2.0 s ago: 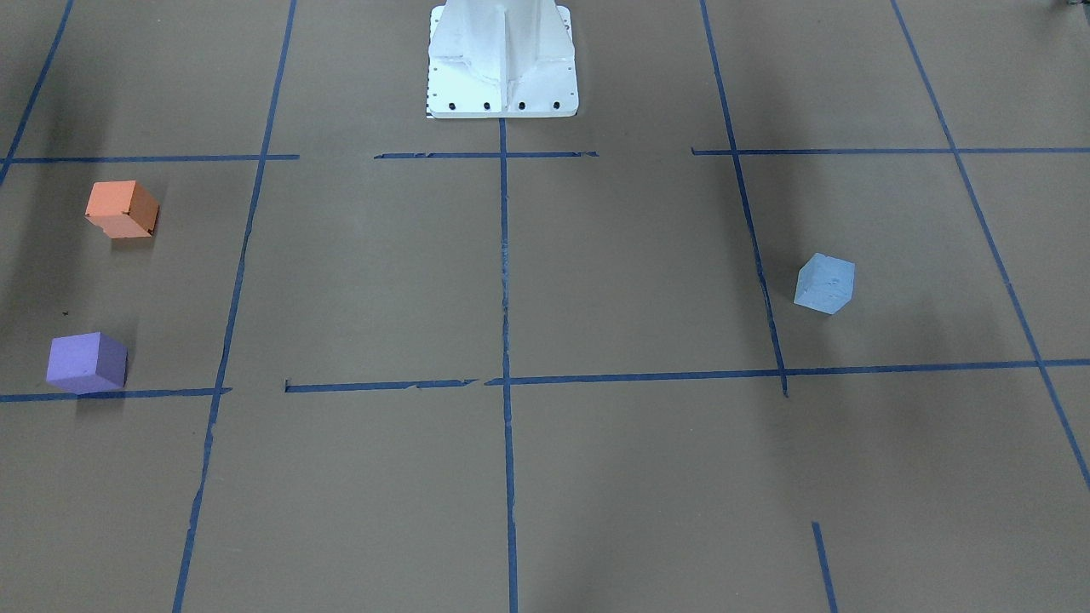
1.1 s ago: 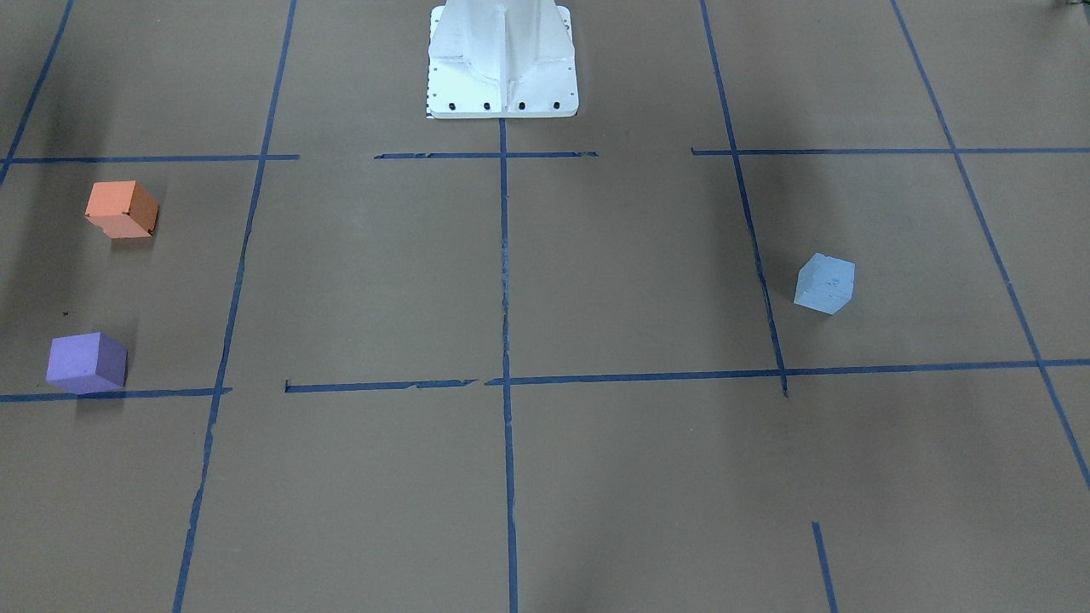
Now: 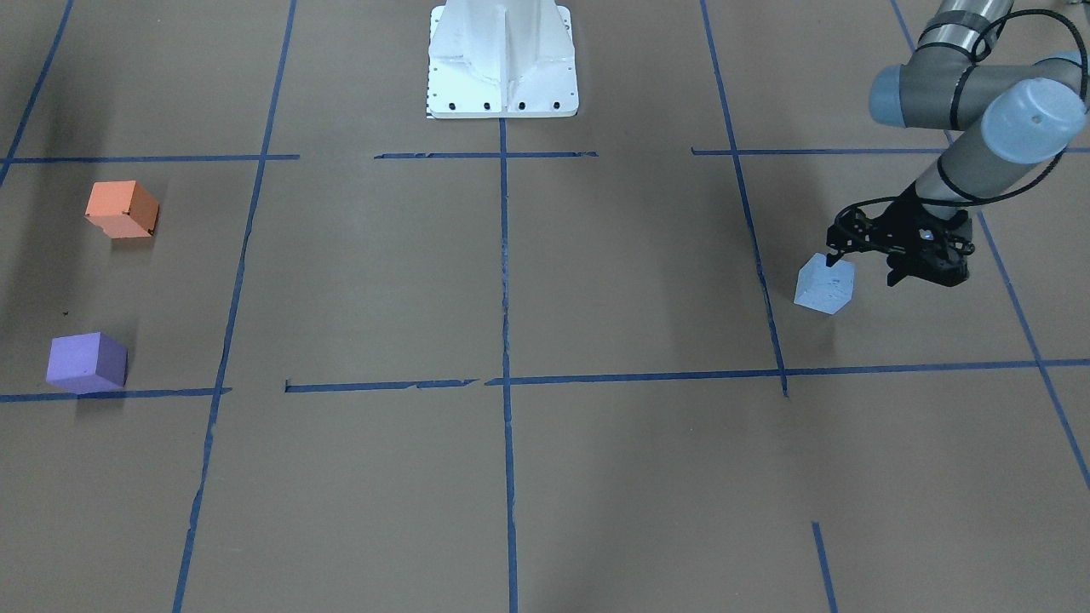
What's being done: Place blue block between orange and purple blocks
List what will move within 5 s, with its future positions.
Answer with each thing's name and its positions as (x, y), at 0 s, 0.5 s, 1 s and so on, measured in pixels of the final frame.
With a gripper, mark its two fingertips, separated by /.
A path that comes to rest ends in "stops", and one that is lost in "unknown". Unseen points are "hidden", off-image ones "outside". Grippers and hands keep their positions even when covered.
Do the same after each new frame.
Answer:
light blue block: (824, 283) (823, 284) (821, 286) (741, 287) (628, 289) (571, 283) (513, 276) stops
robot's left gripper: (890, 284)/(833, 265) (861, 282)/(807, 266) (841, 293)/(790, 280) (800, 311)/(763, 304) (647, 288)/(610, 287) (538, 270)/(502, 272) (549, 275)/(490, 278) (668, 270)/(602, 265) (861, 275)/(790, 263) (992, 269)/(917, 255) (998, 266)/(924, 251)
robot's right gripper: outside outside outside outside outside outside outside outside (66, 198)/outside (334, 223)/(266, 229) (497, 245)/(432, 244)

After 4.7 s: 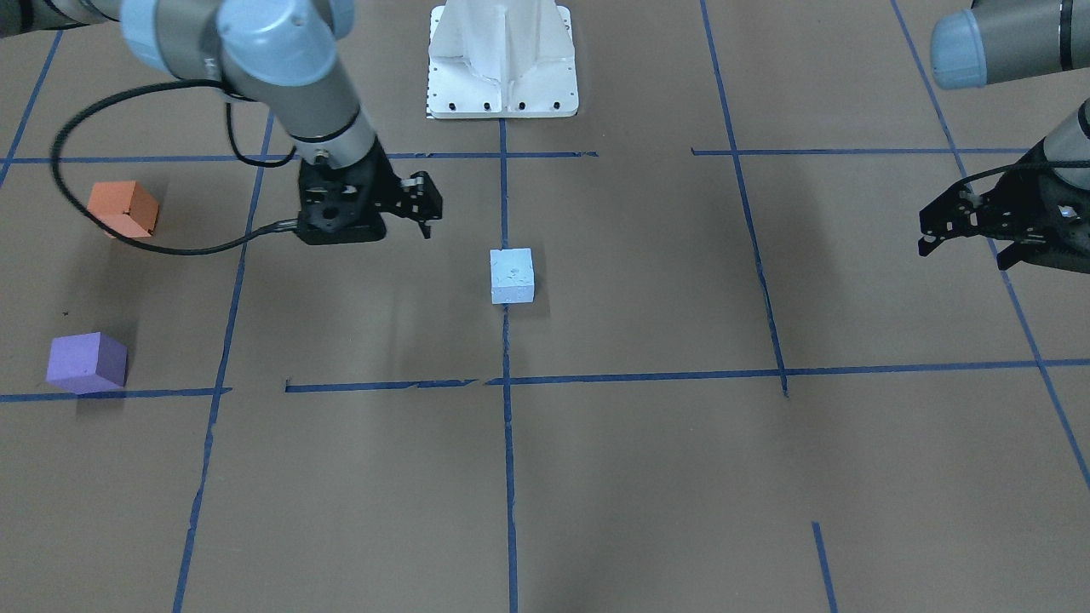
light blue block: (513, 276) (513, 276) (511, 276) (507, 278) (502, 280) (427, 281) (259, 281) (113, 281) (108, 280) stops
robot's right gripper: (423, 231)/(357, 234) (523, 254)/(460, 252) (546, 266)/(484, 263) (543, 285)/(485, 283) (540, 287)/(489, 286) (479, 299)/(440, 299) (280, 299)/(237, 302) (140, 274)/(98, 276) (116, 274)/(76, 274) (126, 273)/(82, 274) (118, 262)/(54, 266)

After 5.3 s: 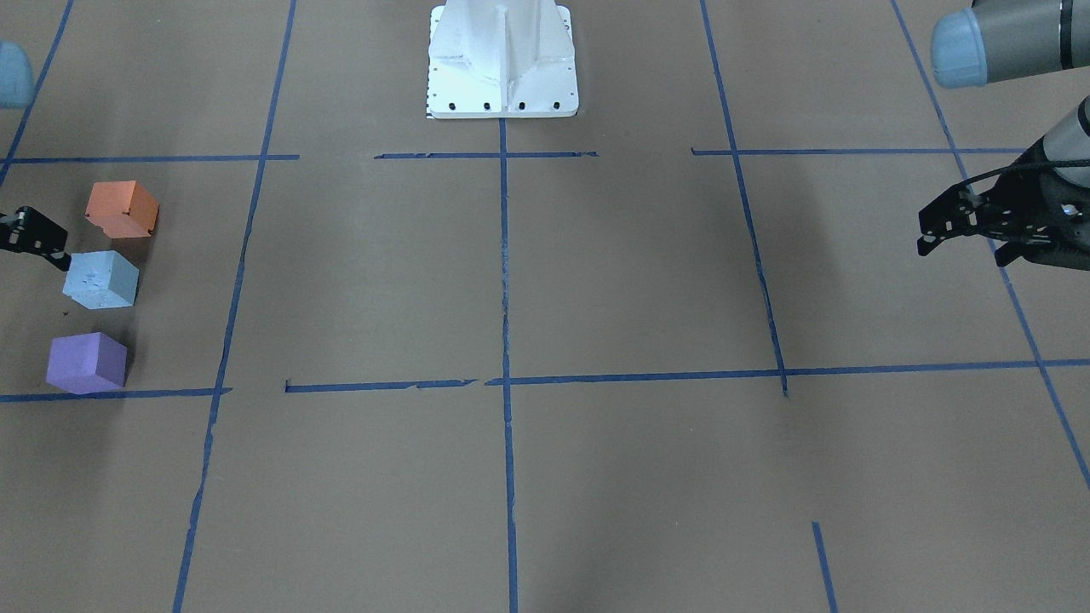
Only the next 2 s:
robot's left gripper: (997, 264)/(923, 251) (1076, 258)/(999, 241) outside outside outside
robot's right gripper: (36, 251)/outside outside outside stops

